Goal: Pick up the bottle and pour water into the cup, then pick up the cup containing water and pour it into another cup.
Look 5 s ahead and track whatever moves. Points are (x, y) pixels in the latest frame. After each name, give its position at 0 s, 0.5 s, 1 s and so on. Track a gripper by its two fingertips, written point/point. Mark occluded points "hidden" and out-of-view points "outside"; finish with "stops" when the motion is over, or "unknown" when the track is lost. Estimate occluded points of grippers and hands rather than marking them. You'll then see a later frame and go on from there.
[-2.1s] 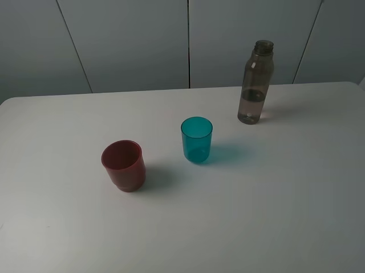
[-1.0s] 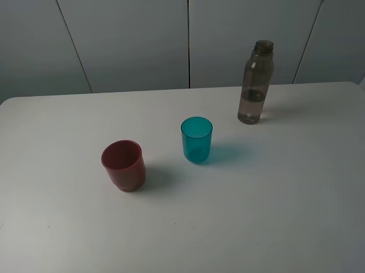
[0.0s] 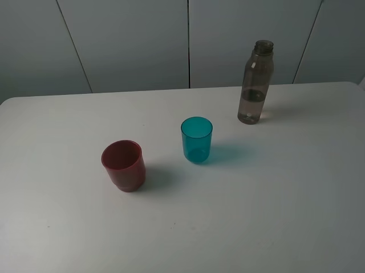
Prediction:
black robot gripper: outside outside outside outside outside (283, 67)/(302, 56) (267, 98)/(286, 87) (256, 114)/(277, 104) (247, 111)/(271, 103) (239, 101)/(265, 94) (236, 96)/(262, 89)

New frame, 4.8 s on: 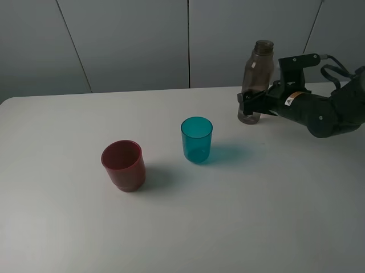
smoky transparent bottle: (255, 83) (255, 83) (255, 83) (255, 83) (255, 83) (257, 82) (259, 78) (261, 71) (263, 63) (258, 72) (249, 80)
black robot gripper: (238, 98)/(264, 91) (234, 93)/(259, 86) (232, 93)/(258, 86) (233, 92)/(259, 86) (235, 91)/(259, 86) (238, 90)/(260, 86) (239, 87)/(262, 83) (241, 82)/(266, 77) (242, 77)/(270, 71) (240, 86)/(267, 70) (235, 93)/(259, 73)

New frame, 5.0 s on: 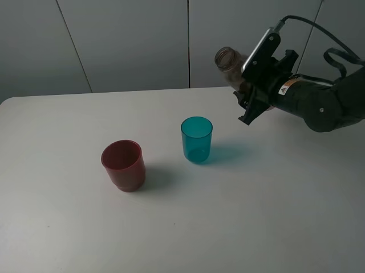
smoky transparent bottle: (249, 81) (244, 82) (241, 82) (239, 85) (239, 94) (239, 93) (239, 92) (239, 91) (239, 90) (237, 82) (235, 80)
black robot gripper: (235, 94)/(258, 73) (235, 96)/(252, 71) (234, 97)/(248, 71) (234, 100)/(245, 73) (236, 107)/(241, 80) (240, 106)/(238, 78) (242, 106)/(237, 78) (243, 104)/(236, 77) (243, 102)/(236, 75) (242, 95)/(233, 68) (241, 92)/(230, 65)

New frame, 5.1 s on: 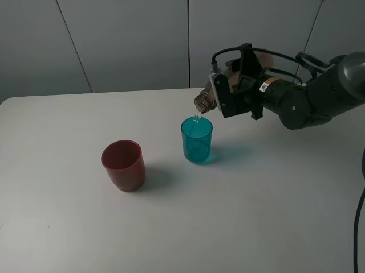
smoky transparent bottle: (235, 80) (236, 80) (236, 77) (236, 76) (236, 76) (235, 78) (232, 77) (239, 69) (249, 59) (269, 56) (287, 57)
black robot gripper: (241, 92)/(230, 65) (244, 91)/(229, 66) (245, 89)/(228, 64) (247, 87)/(226, 64) (247, 86)/(225, 64) (247, 88)/(225, 66) (237, 90)/(228, 63) (233, 83)/(241, 62) (234, 72)/(257, 62) (249, 68)/(274, 62) (266, 66)/(289, 63)

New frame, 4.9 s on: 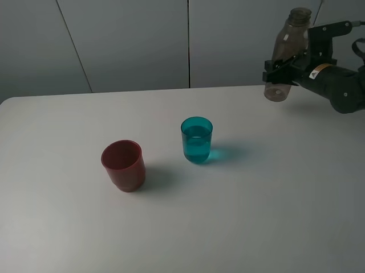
smoky transparent bottle: (287, 56) (285, 64) (282, 72) (281, 77) stops
black robot gripper: (266, 65)/(289, 61) (265, 72)/(287, 69) (263, 80)/(284, 76) (262, 84)/(283, 81) (261, 87)/(284, 82) (259, 90)/(284, 84) (268, 98)/(292, 91) (283, 111)/(307, 104) (288, 133)/(313, 123) (260, 147)/(289, 131) (232, 160)/(265, 139)

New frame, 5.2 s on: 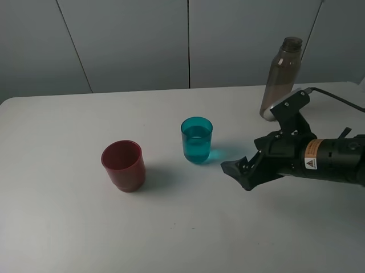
black robot gripper: (221, 165)/(255, 142) (209, 162)/(239, 137) (201, 160)/(227, 132) (195, 154)/(221, 127) (189, 148)/(216, 123) (185, 150)/(210, 127) (181, 149)/(206, 126) (178, 146)/(204, 123) stops

